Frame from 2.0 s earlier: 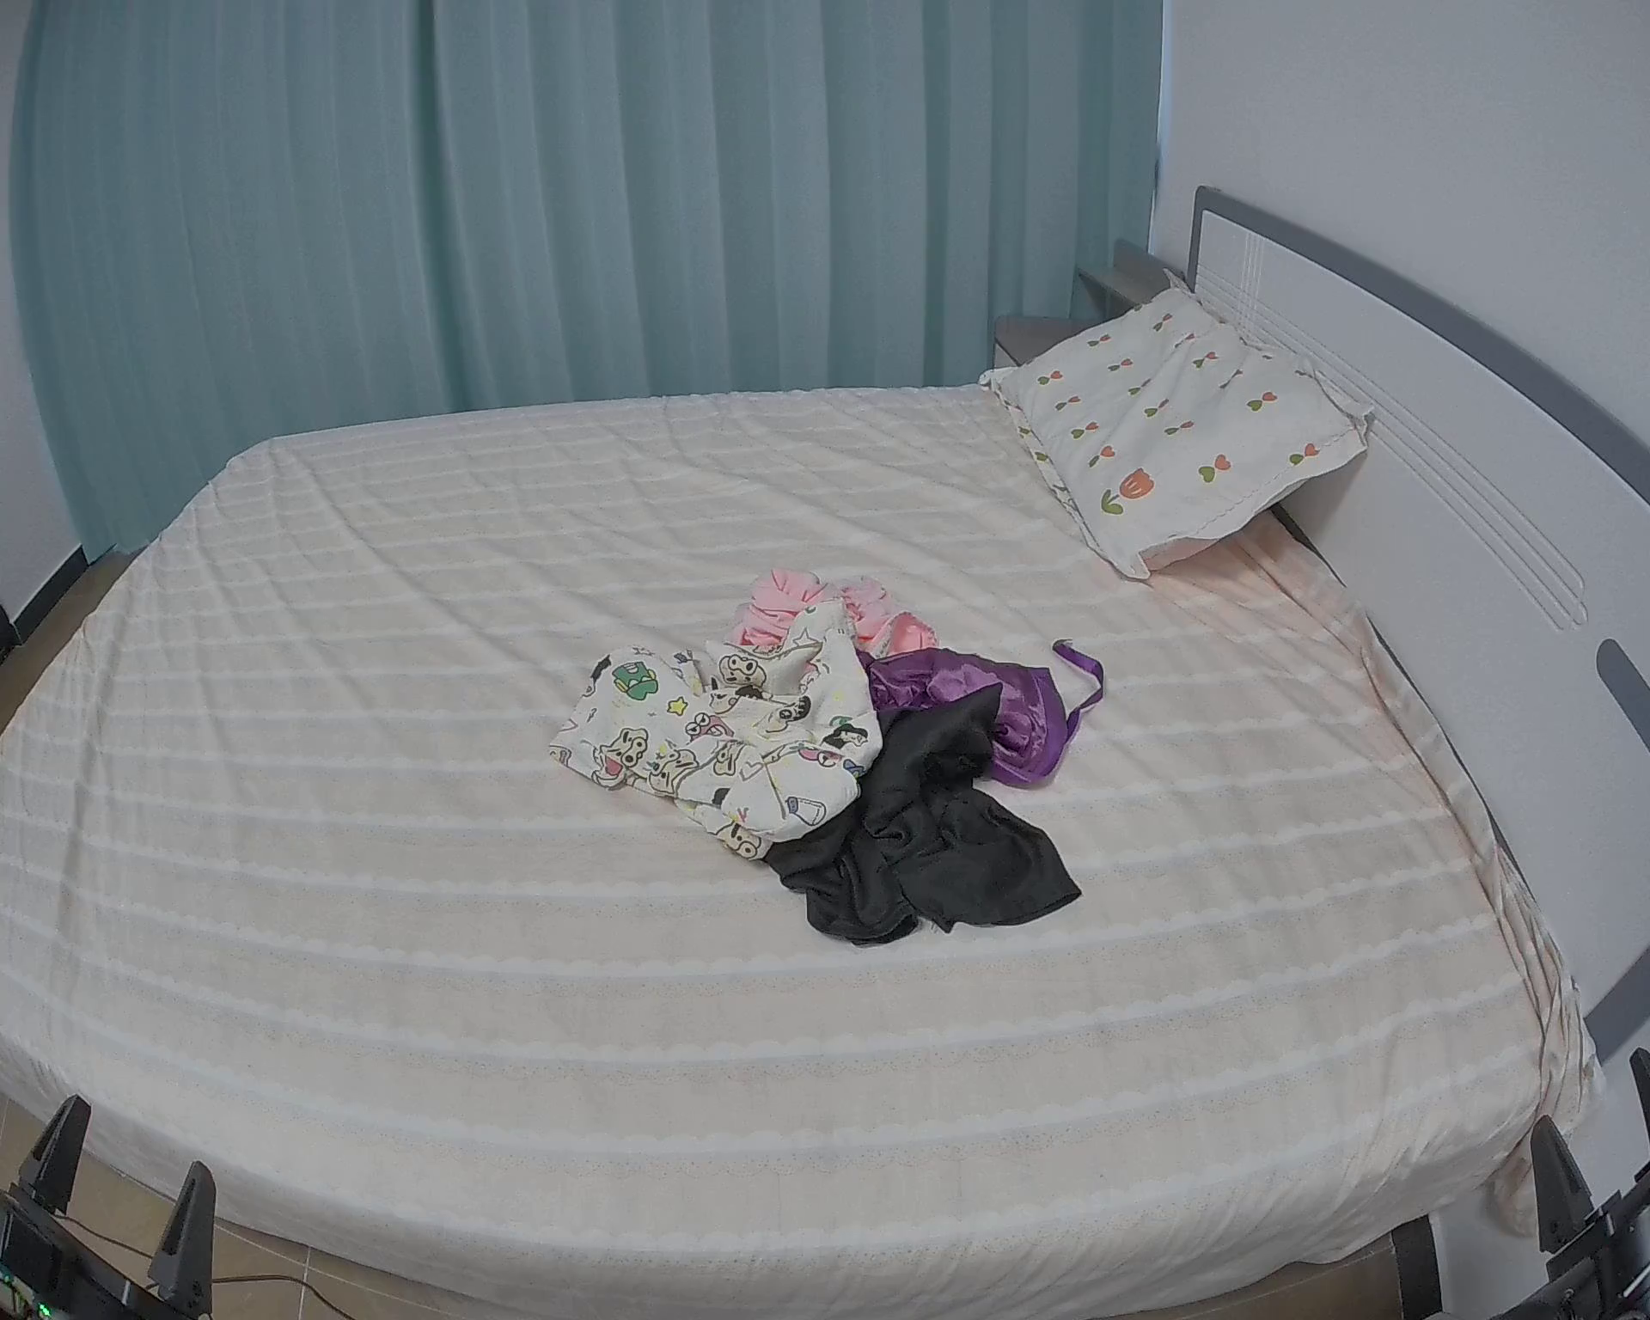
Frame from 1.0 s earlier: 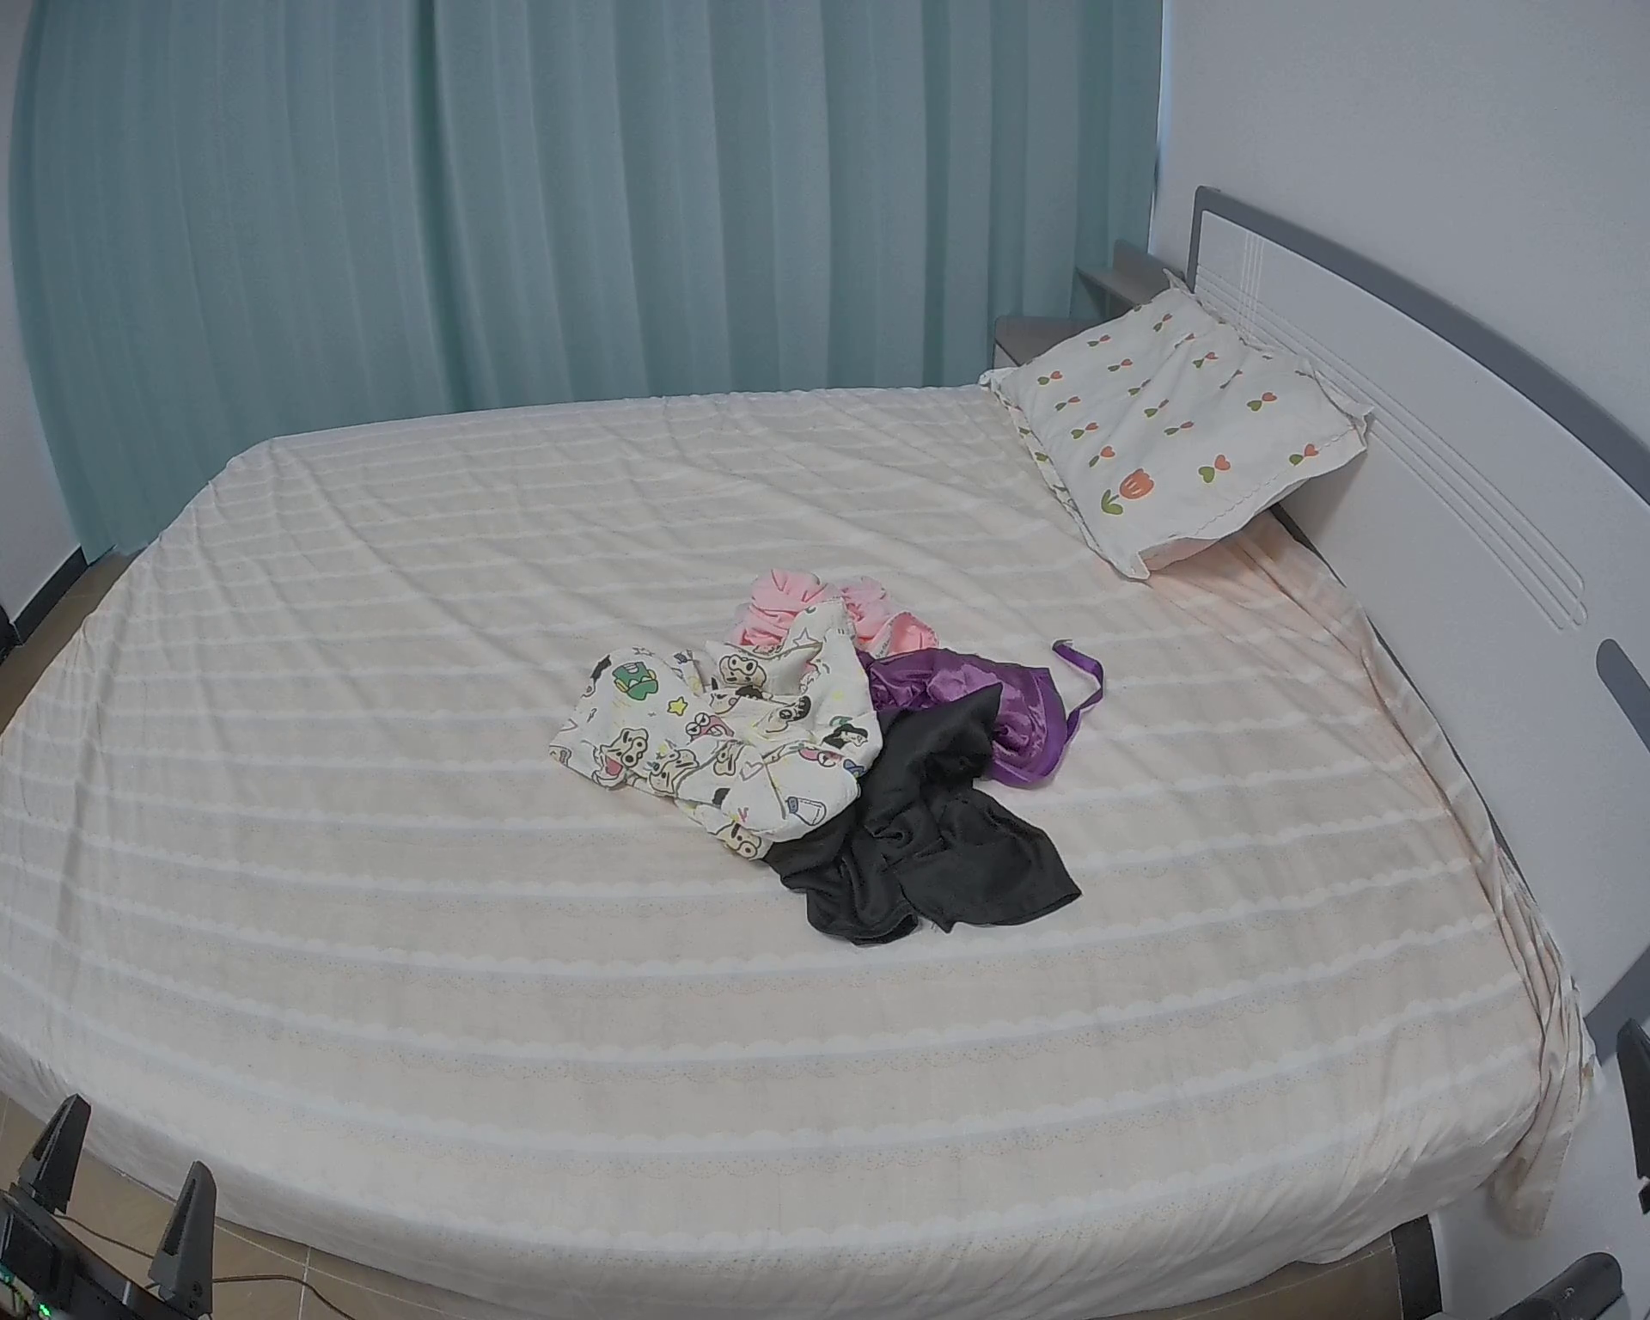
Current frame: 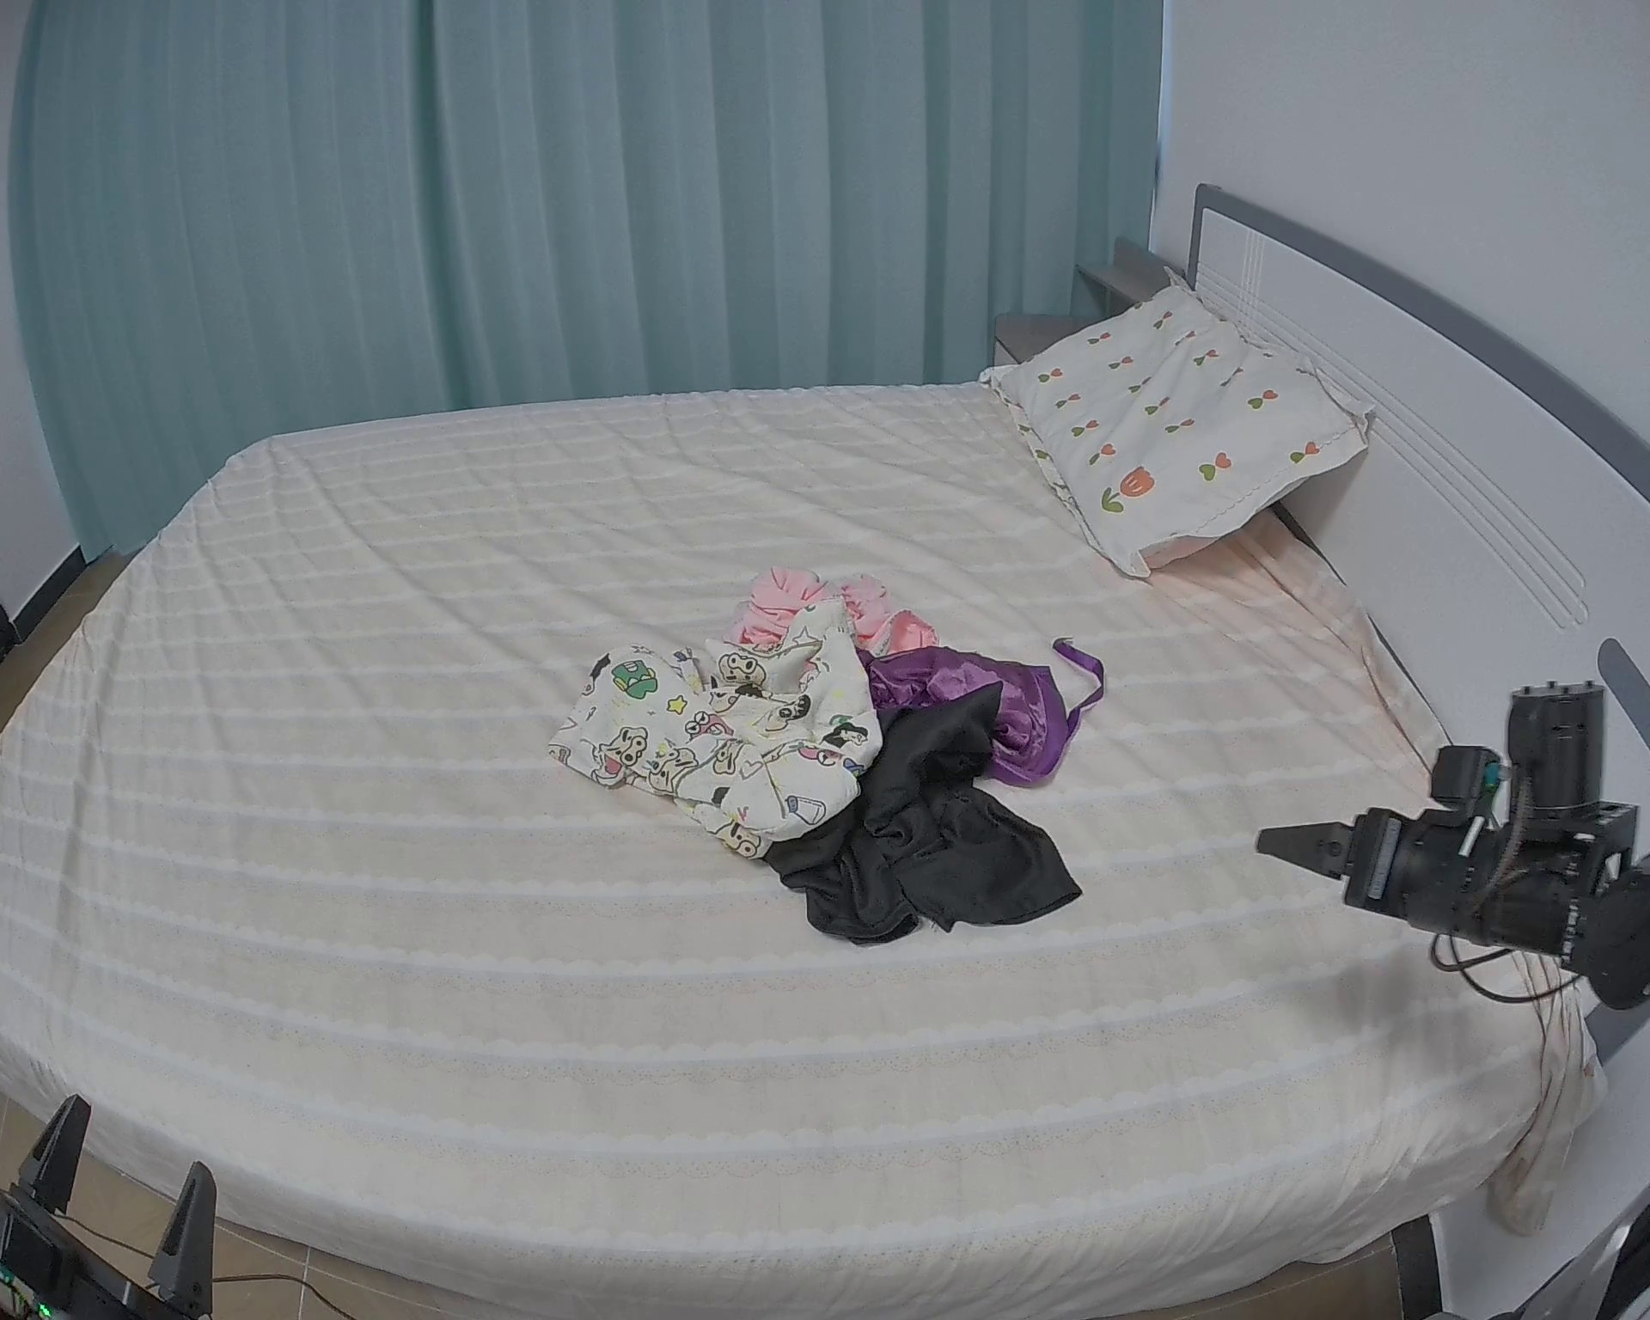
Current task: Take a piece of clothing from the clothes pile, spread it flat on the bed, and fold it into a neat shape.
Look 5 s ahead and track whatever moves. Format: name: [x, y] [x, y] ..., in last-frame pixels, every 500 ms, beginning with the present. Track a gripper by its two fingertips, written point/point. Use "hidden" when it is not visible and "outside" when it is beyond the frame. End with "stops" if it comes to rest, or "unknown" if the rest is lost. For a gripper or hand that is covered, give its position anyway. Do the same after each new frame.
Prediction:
robot's left gripper: [82, 1101]/[199, 1165] [83, 1101]/[199, 1165] [83, 1101]/[199, 1165] [82, 1101]/[199, 1165] [84, 1100]/[203, 1168] [85, 1025]/[197, 1114] [272, 974]/[387, 1037] [504, 914]/[629, 914] [690, 867]/[804, 838] [769, 893]/[875, 861] [809, 909]/[900, 884]
robot's right gripper: [1266, 836]/[1351, 865] [1044, 838]/[1135, 874] [977, 848]/[1069, 878] [962, 859]/[1039, 876] [1018, 892]/[1024, 895] [1035, 871]/[1040, 877] [1037, 868]/[1042, 874] [1047, 866]/[1051, 872] stops

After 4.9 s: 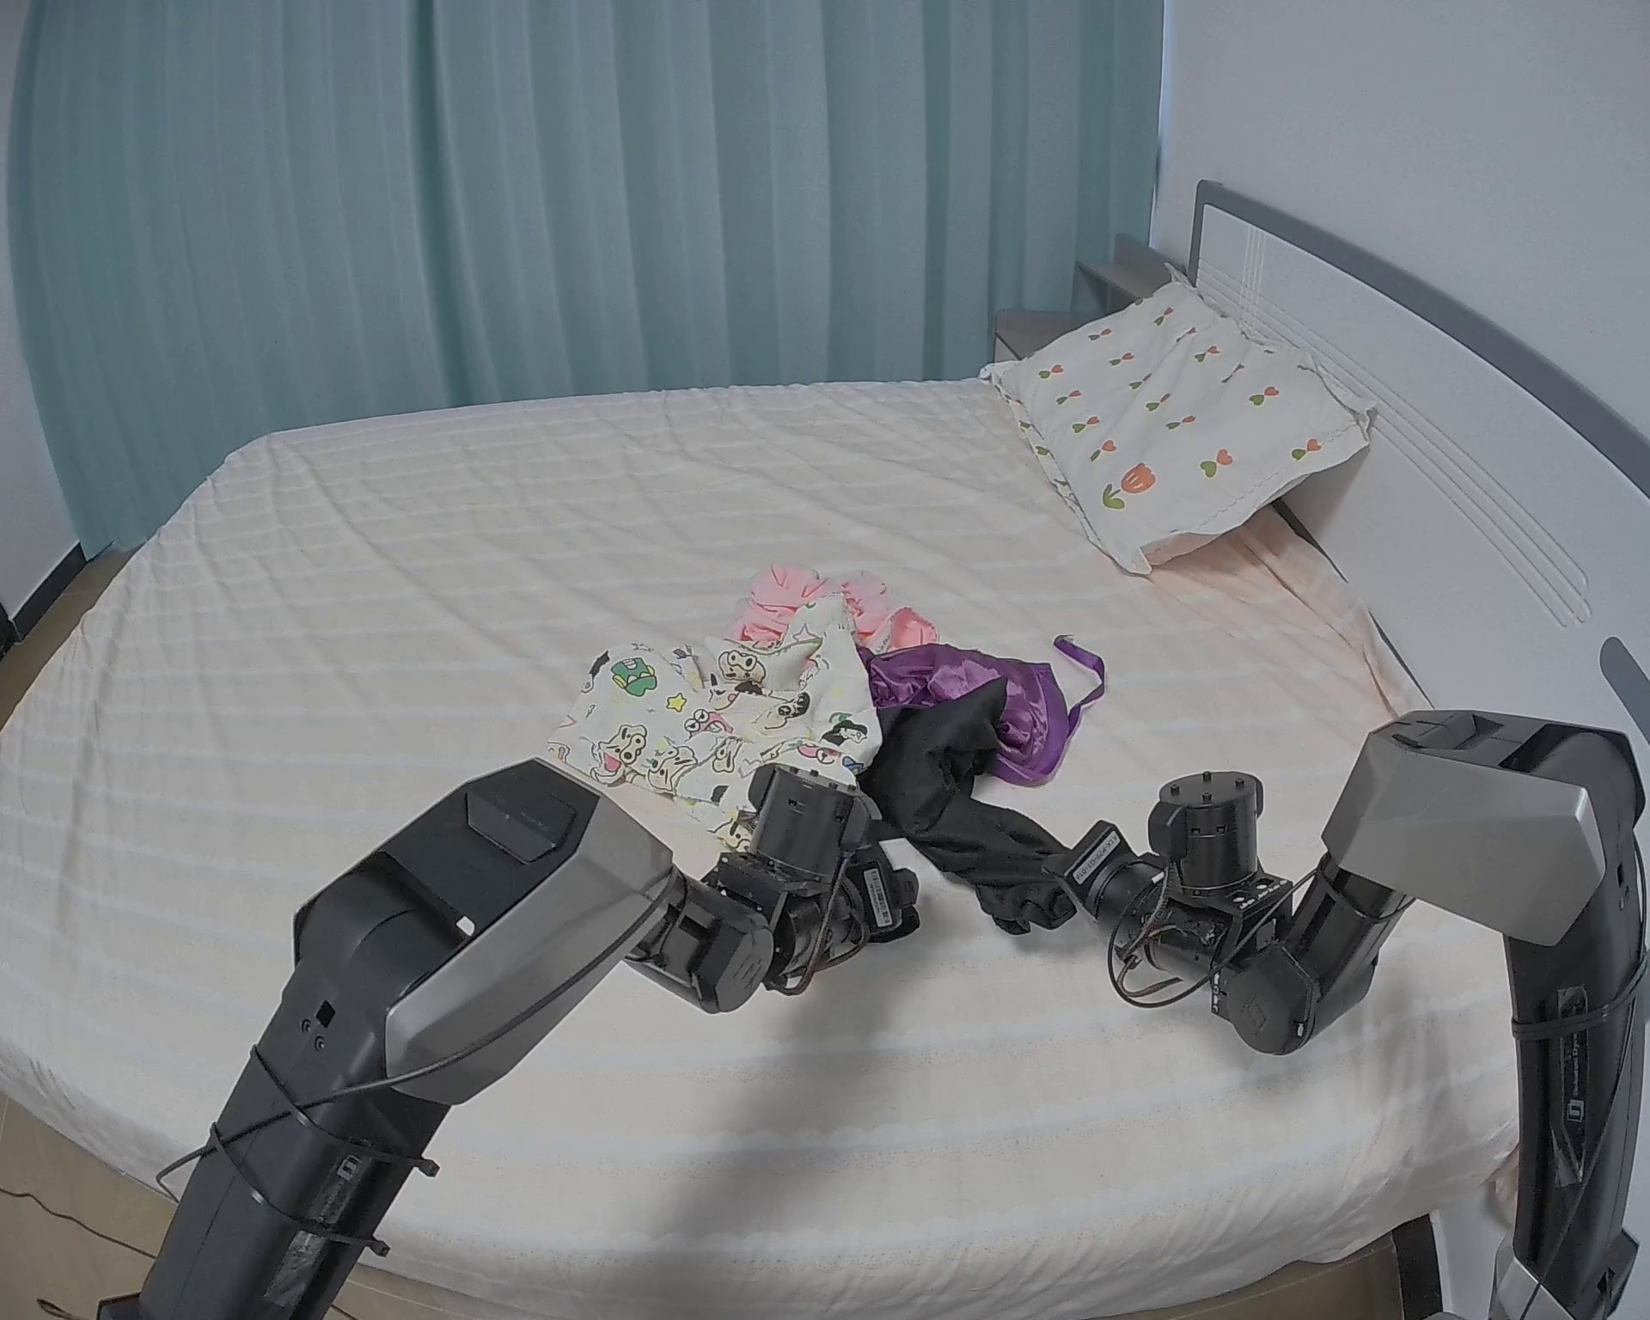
black T-shirt: [931, 828] [931, 813] [931, 790] [929, 786] [913, 810] [889, 842] [882, 848] [882, 855] stops
robot's left gripper: [799, 907]/[905, 879] [840, 893]/[846, 890] [807, 761]/[813, 756] [632, 539]/[638, 532] [563, 671]/[569, 664] [570, 750]/[575, 743] [553, 762]/[558, 755] [528, 753]/[533, 745] [514, 736]/[518, 729] [500, 719]/[504, 711] [487, 701]/[491, 694]
robot's right gripper: [1053, 861]/[1057, 867] [1054, 850]/[1058, 856] [1085, 740]/[1088, 746] [1210, 497]/[1212, 505] [1174, 606]/[1177, 612] [1150, 695]/[1153, 701] [1142, 706]/[1146, 711] [1122, 692]/[1125, 698] [1083, 673]/[1086, 678] [1067, 665]/[1070, 670] [1070, 634]/[1074, 639]

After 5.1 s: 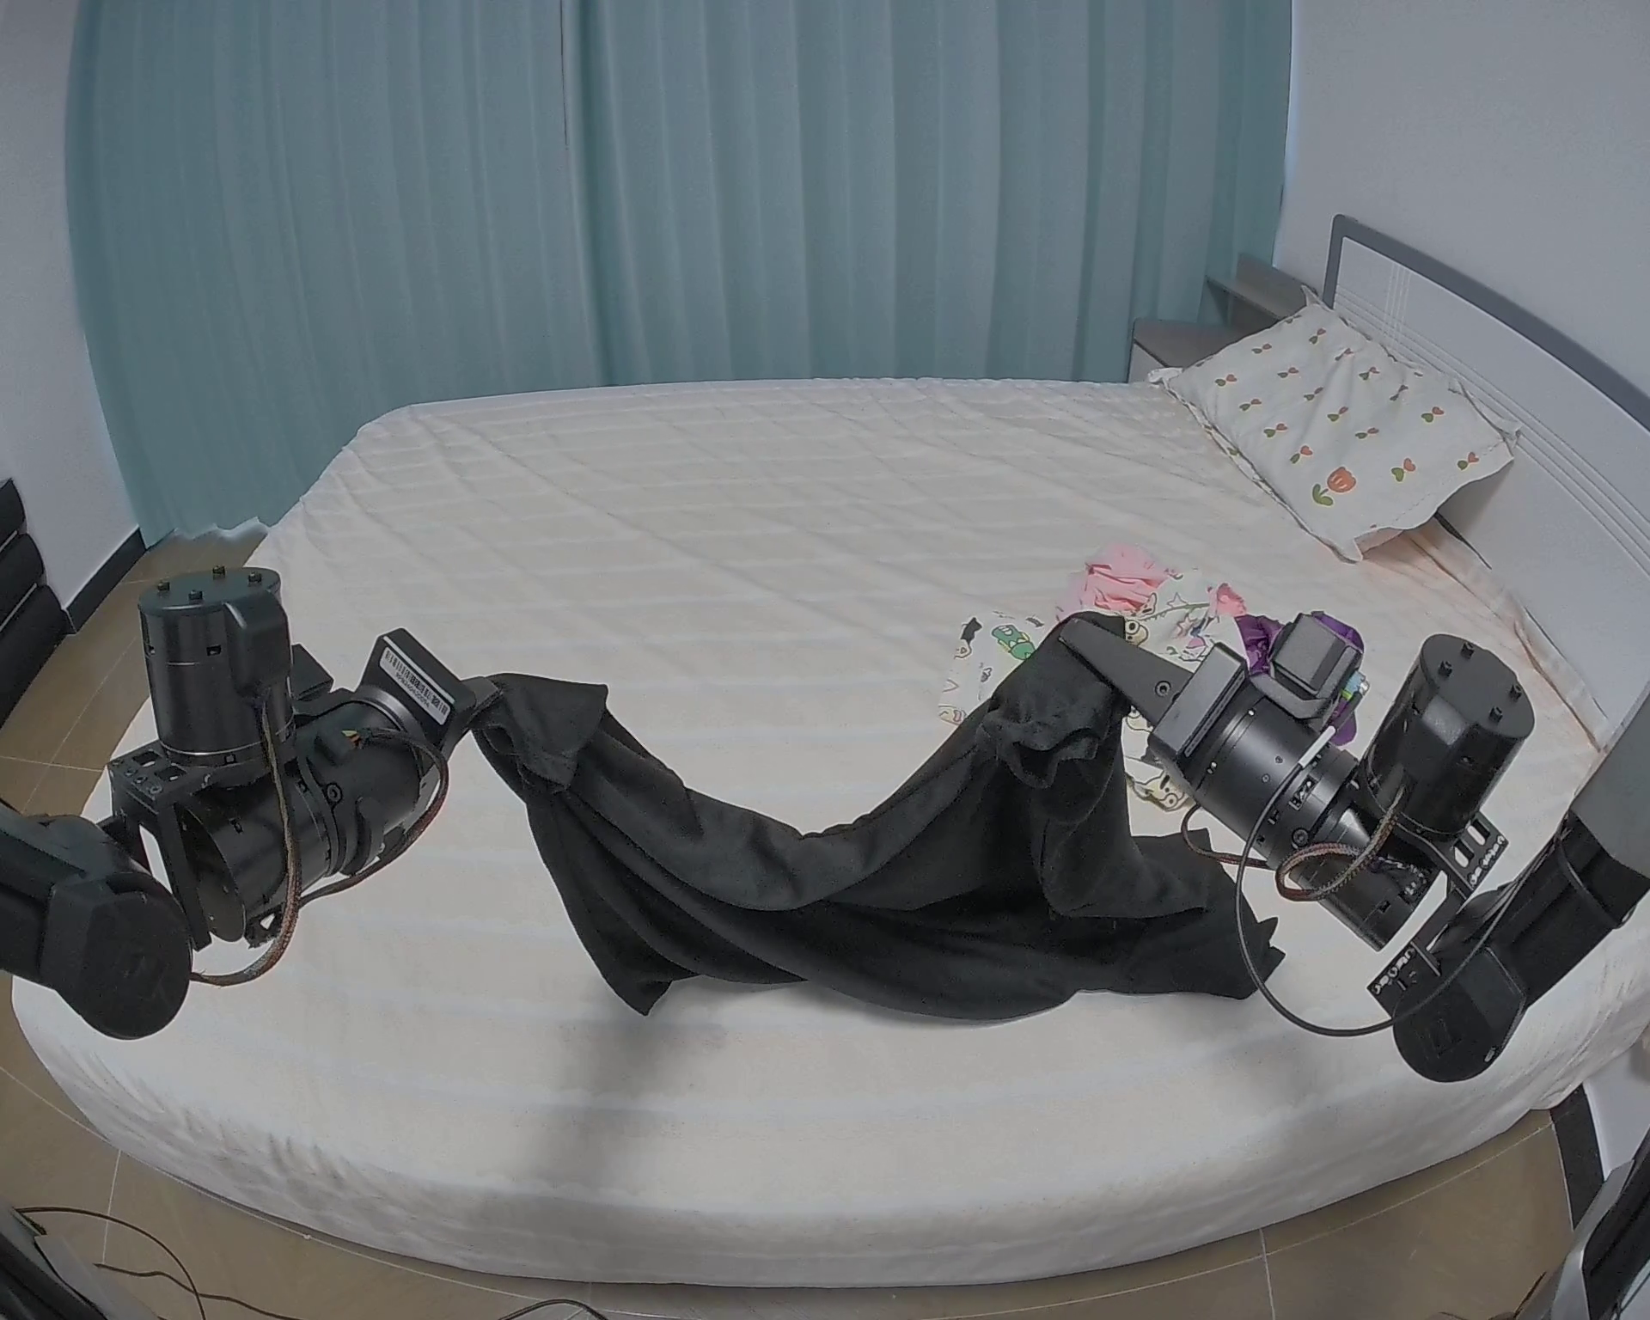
black T-shirt: [882, 861] [892, 887] [892, 882] [898, 870] [903, 830] [888, 847] [885, 920] [882, 975] [890, 1009] [895, 1029] [895, 1029]
robot's left gripper: [485, 700]/[489, 692] [505, 741]/[509, 734] [519, 762]/[523, 754] [419, 607]/[422, 596] [449, 591]/[453, 582] [497, 636]/[501, 629] [530, 687]/[534, 681] [538, 783]/[575, 730] [511, 824]/[573, 734] [496, 921]/[561, 830] [492, 949]/[553, 851]
robot's right gripper: [1076, 629]/[1079, 634] [1125, 665]/[1128, 670] [1215, 695]/[1216, 700] [1414, 427]/[1410, 437] [1232, 331]/[1234, 341] [1127, 400]/[1131, 407] [1091, 493]/[1096, 498] [1074, 583]/[1088, 598] [1064, 664]/[1138, 719] [1054, 812]/[1137, 849] [1030, 864]/[1107, 888]

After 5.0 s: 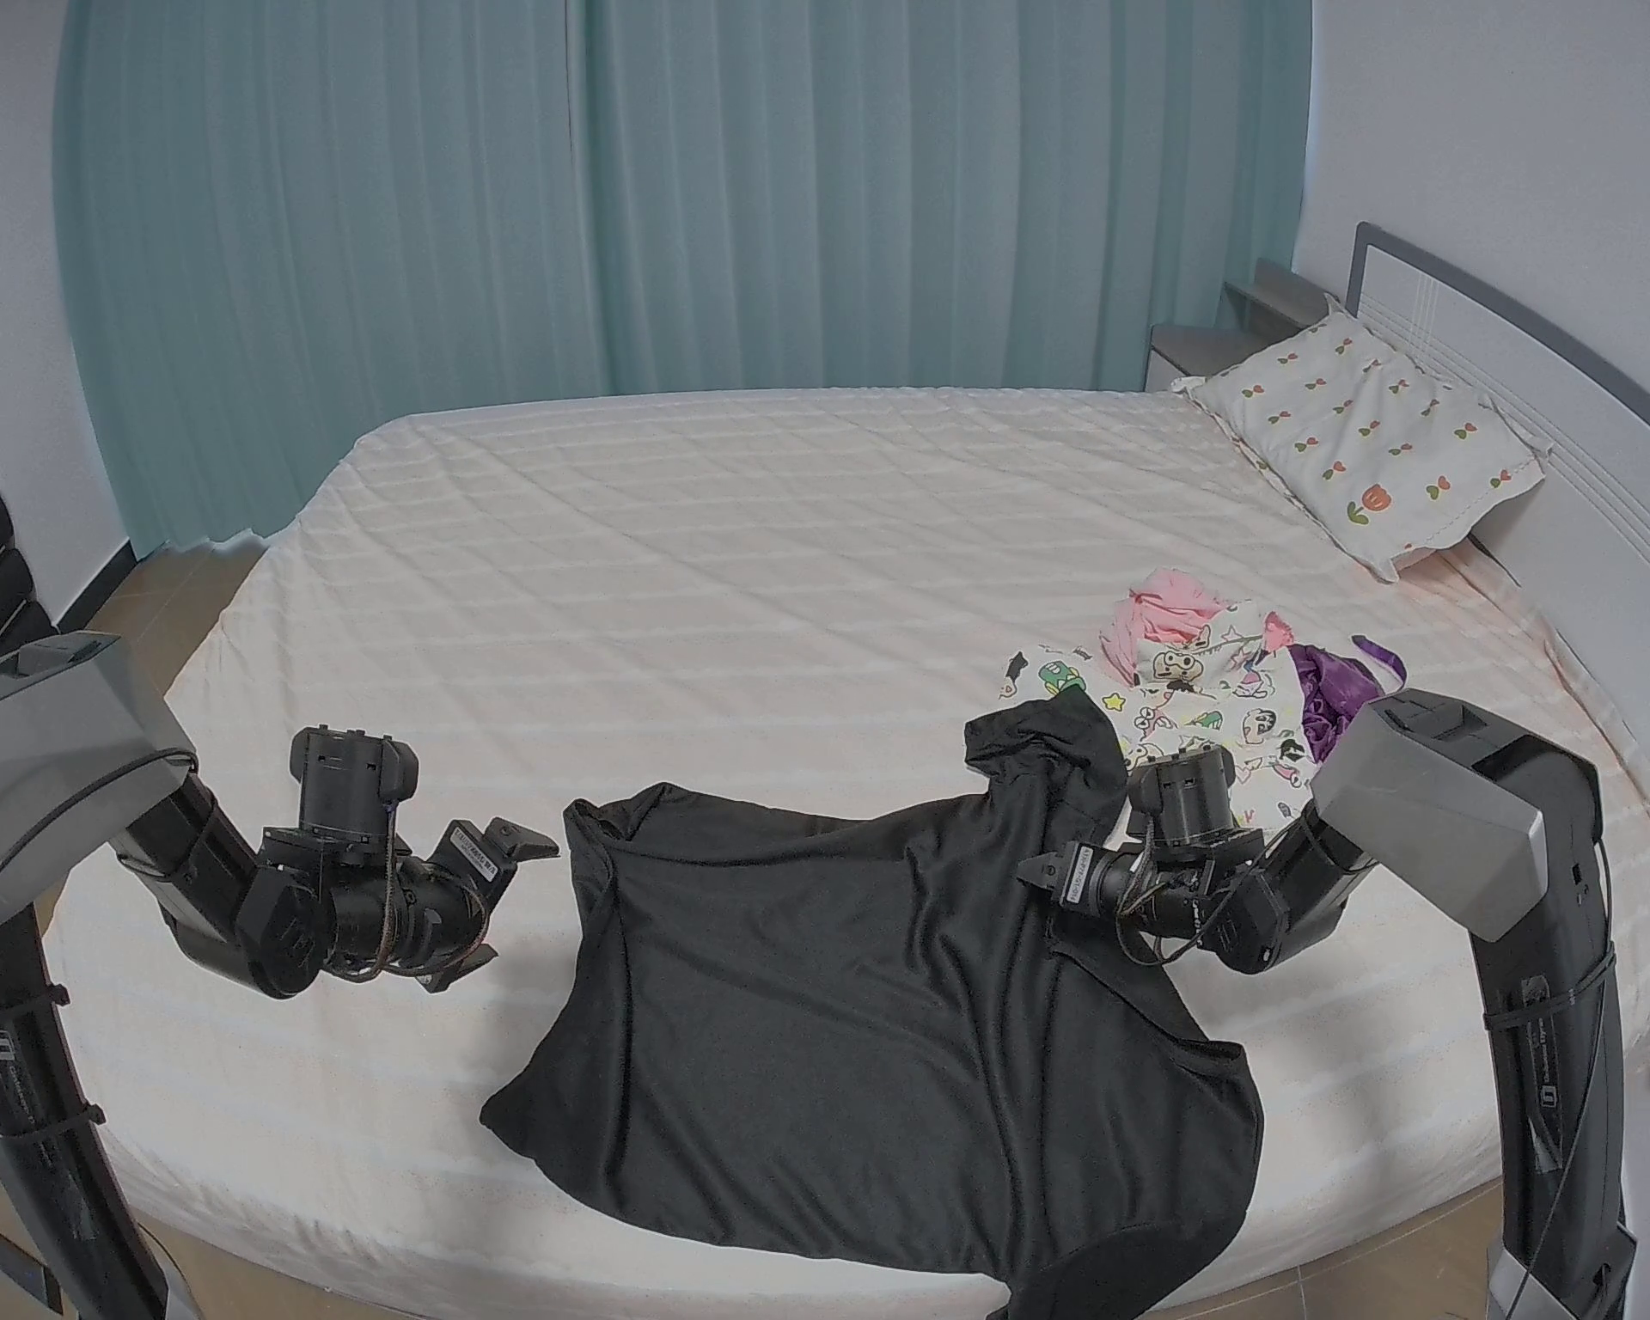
black T-shirt: [895, 1029] [897, 1029] [902, 1024] [905, 1021] [905, 1021] [903, 1002] [900, 983] [900, 980] [889, 992] [883, 1001] [882, 1003]
robot's left gripper: [492, 949]/[553, 851] [487, 954]/[548, 856] [486, 975]/[550, 881] [472, 1052]/[559, 988] [478, 1089]/[573, 1032] [474, 1107]/[571, 1051] [473, 1090]/[573, 1036] [516, 1095]/[539, 1086] [481, 1172]/[488, 1171] [479, 1221]/[486, 1221] [439, 1183]/[557, 1154]
robot's right gripper: [1030, 864]/[1107, 888] [1089, 857]/[1094, 859] [1140, 824]/[1145, 826] [1146, 782]/[1218, 824] [1187, 843]/[1249, 912] [1202, 875]/[1253, 956] [1192, 904]/[1246, 984] [1182, 937]/[1248, 1001] [1186, 968]/[1259, 1021] stops

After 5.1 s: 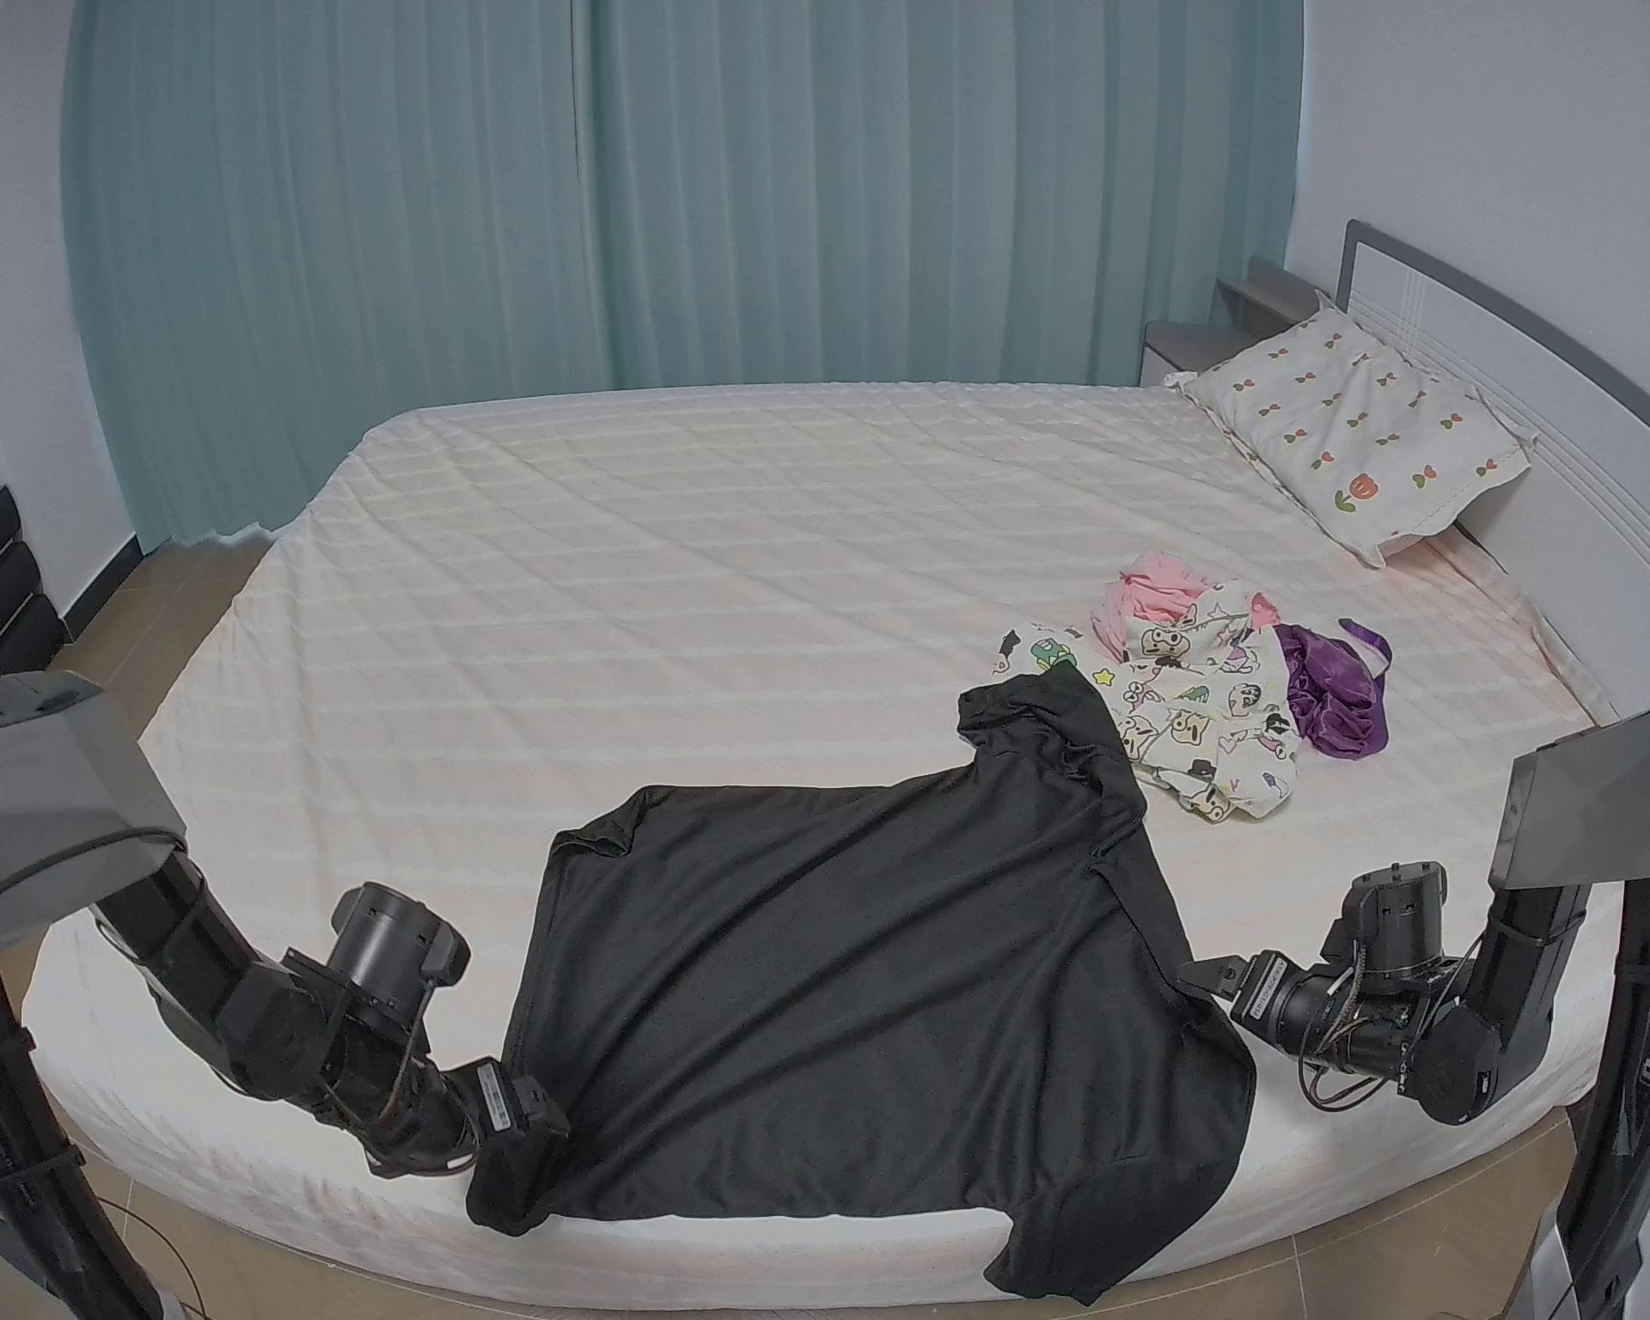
black T-shirt: [882, 1003] [882, 1034] [885, 1105] [887, 1114] [886, 1114] [883, 1112] [870, 1103] [861, 1101] [858, 1098] [855, 1091] [848, 1077]
robot's left gripper: [445, 1167]/[561, 1131] [465, 1089]/[566, 1025] [489, 1038]/[576, 957] [526, 959]/[608, 882] [542, 959]/[639, 907] [551, 901]/[556, 898] [500, 875]/[504, 871] [477, 871]/[482, 868] [469, 876]/[473, 873] [458, 868]/[463, 865] [450, 861]/[454, 857]
robot's right gripper: [1186, 971]/[1261, 1022] [1182, 972]/[1256, 1022] [1181, 972]/[1256, 1023] [1181, 971]/[1255, 1022] [1183, 970]/[1256, 1021] [1183, 970]/[1257, 1021] [1150, 900]/[1224, 952] [1094, 807]/[1171, 859] [1067, 797]/[1108, 822] [1089, 744]/[1092, 747] [1072, 686]/[1076, 689]

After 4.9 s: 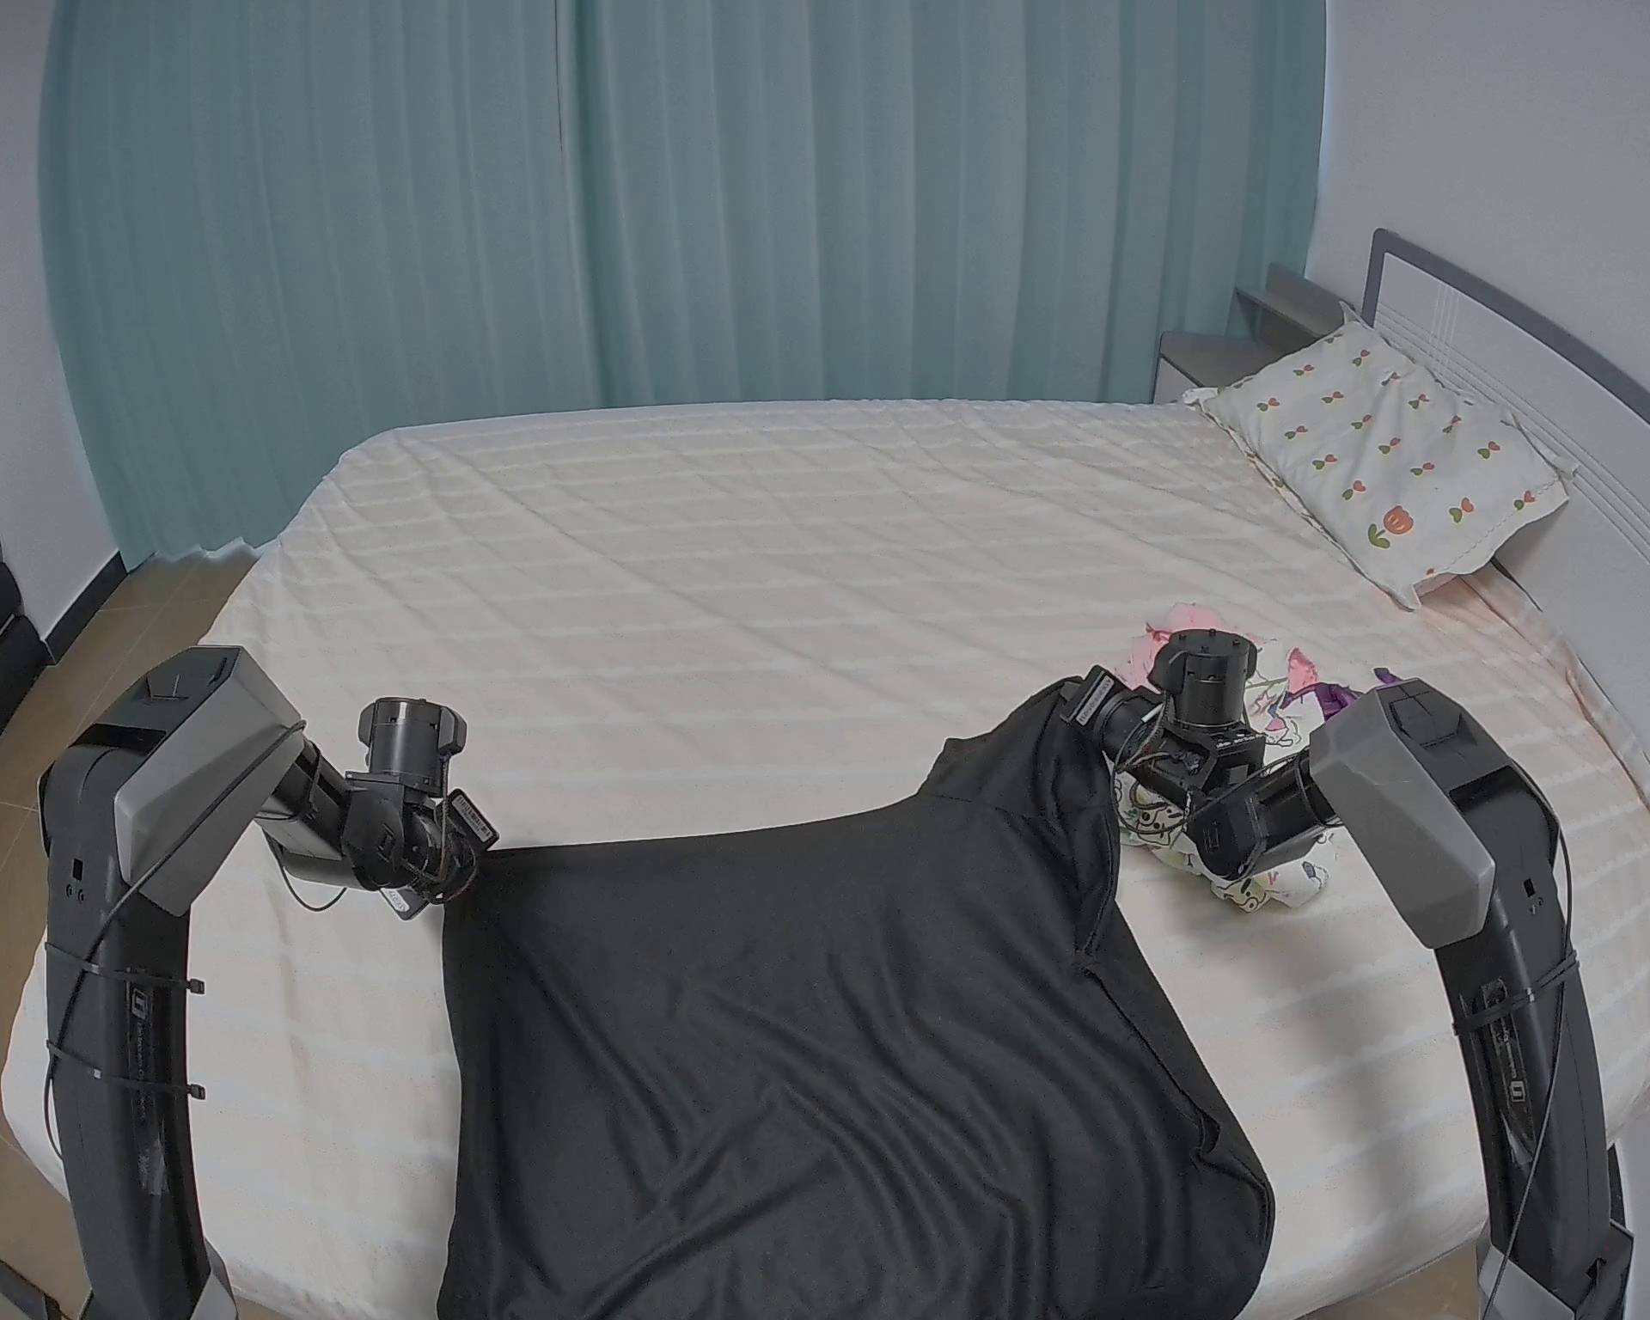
black T-shirt: [848, 1075] [848, 1085] [848, 1085] [848, 1085] [857, 1084] [865, 1083] [871, 1085] [872, 1074] [876, 1016] [876, 957] [876, 931]
robot's left gripper: [450, 862]/[454, 858] [424, 892]/[489, 832] [419, 905]/[489, 833] [424, 967]/[482, 876] [424, 992]/[484, 902] [429, 1001]/[489, 912] [430, 1003]/[490, 915] [440, 1002]/[503, 913] [442, 1079]/[513, 995] [447, 1149]/[536, 1086] [444, 1153]/[542, 1105]
robot's right gripper: [1075, 689]/[1079, 692] [1041, 691]/[1105, 731] [1062, 809]/[1140, 847] [1025, 914]/[1122, 931] [1137, 915]/[1142, 916] [1207, 892]/[1211, 893] [1180, 870]/[1254, 898] [1209, 912]/[1287, 950] [1213, 960]/[1282, 1006] [1198, 1020]/[1267, 1065] [1186, 1033]/[1256, 1077]

